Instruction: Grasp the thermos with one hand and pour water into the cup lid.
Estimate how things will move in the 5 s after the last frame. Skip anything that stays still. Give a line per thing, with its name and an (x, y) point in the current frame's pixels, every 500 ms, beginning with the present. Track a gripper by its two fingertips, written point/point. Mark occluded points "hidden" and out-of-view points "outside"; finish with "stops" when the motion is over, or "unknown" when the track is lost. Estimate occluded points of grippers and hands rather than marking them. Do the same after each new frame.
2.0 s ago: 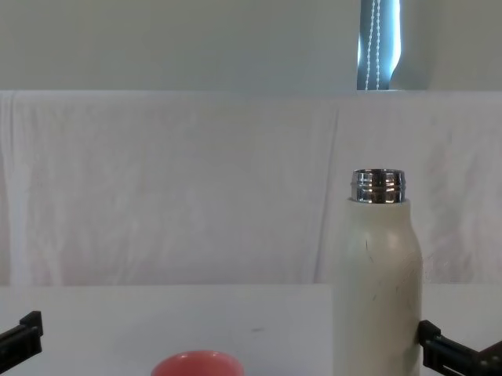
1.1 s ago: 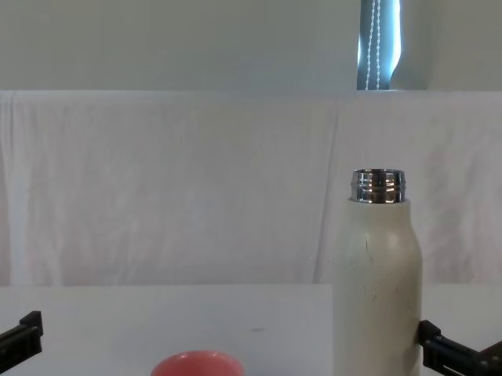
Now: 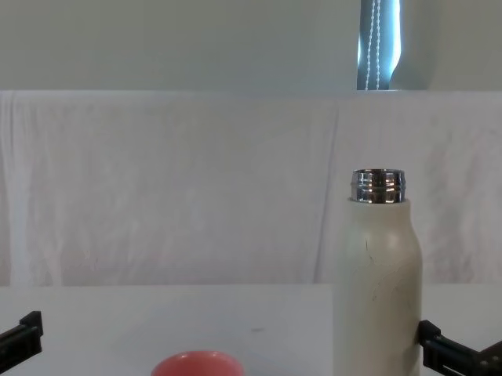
robot's right gripper: (423, 315)/outside (429, 316)/outside (447, 328)/outside (409, 332)/(492, 313) (391, 319)/(474, 307) (369, 316)/(449, 303) (352, 315)/(430, 303) (345, 312)/(421, 301) (333, 305)/(407, 295) stops

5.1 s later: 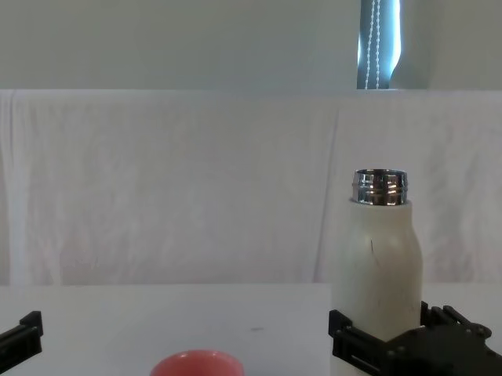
cream thermos with steel neck: (377, 289) (376, 286) (374, 268) (370, 260) (365, 256) (356, 259) (341, 266) (335, 278) (334, 290) (334, 297) (334, 306)
robot's right gripper: (334, 305)/(404, 295) (335, 303)/(405, 294) (331, 281)/(401, 268) (333, 249)/(401, 230) (322, 242)/(387, 210) (314, 273)/(372, 225) (298, 285)/(348, 226) (304, 306)/(344, 237) (311, 323)/(340, 247) (312, 332)/(337, 251) (307, 349)/(325, 264)

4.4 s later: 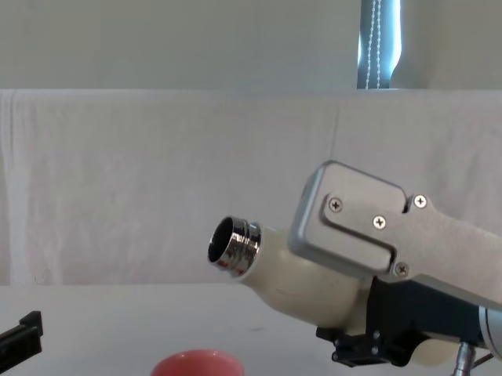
cream thermos with steel neck: (333, 295) (334, 304) (335, 313) (337, 321) (344, 319) (347, 319) (345, 317) (340, 313) (335, 307) (333, 303) (333, 299)
robot's right gripper: (313, 328)/(339, 248) (307, 344)/(327, 260) (310, 360)/(323, 274) (320, 362)/(329, 275) (330, 359)/(336, 272) (334, 360)/(338, 273) (336, 359)/(337, 273) (333, 354)/(331, 268) (328, 349)/(325, 262) (326, 346)/(322, 259) (327, 341)/(323, 254)

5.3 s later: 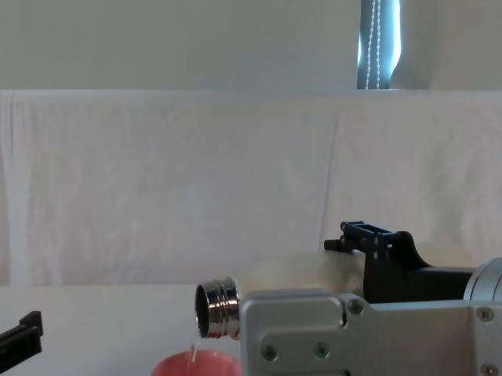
cream thermos with steel neck: (333, 297) (334, 293) (332, 292) (330, 291) (330, 293) (332, 297) (329, 288) (325, 276) (321, 259) (320, 245) (333, 244)
robot's right gripper: (327, 340)/(323, 253) (329, 337)/(324, 250) (326, 336)/(322, 249) (326, 335)/(320, 248) (326, 333)/(319, 247) (327, 339)/(322, 252) (320, 334)/(320, 247) (310, 315)/(318, 229) (301, 297)/(318, 211) (300, 278)/(328, 197) (302, 274)/(341, 198)

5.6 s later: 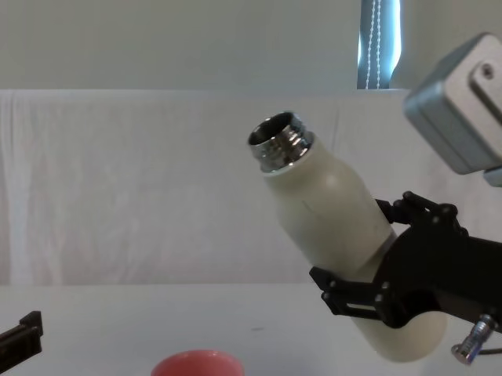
cream thermos with steel neck: (349, 243) (367, 251) (384, 259) (397, 265) (405, 269) (407, 273) (405, 280) (403, 284) (403, 286) stops
robot's right gripper: (310, 264)/(365, 205) (321, 268)/(382, 220) (347, 272)/(411, 239) (360, 281)/(426, 255) (364, 285)/(431, 262) (365, 288)/(433, 268) (365, 298)/(432, 280) (360, 306)/(427, 288) (360, 307)/(426, 289) (359, 308)/(429, 290) (366, 311)/(436, 294)

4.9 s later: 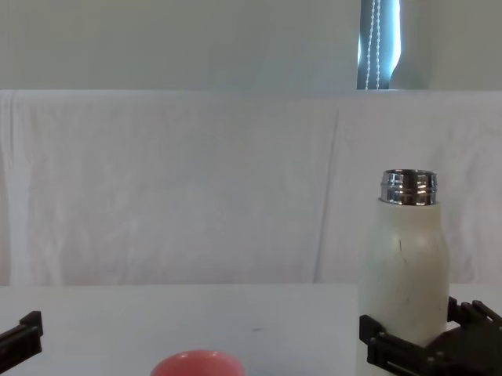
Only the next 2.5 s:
robot's right gripper: (363, 310)/(433, 292) (374, 314)/(445, 299) (378, 319)/(450, 304) (389, 327)/(462, 311) (392, 339)/(469, 323) (390, 345)/(469, 330)

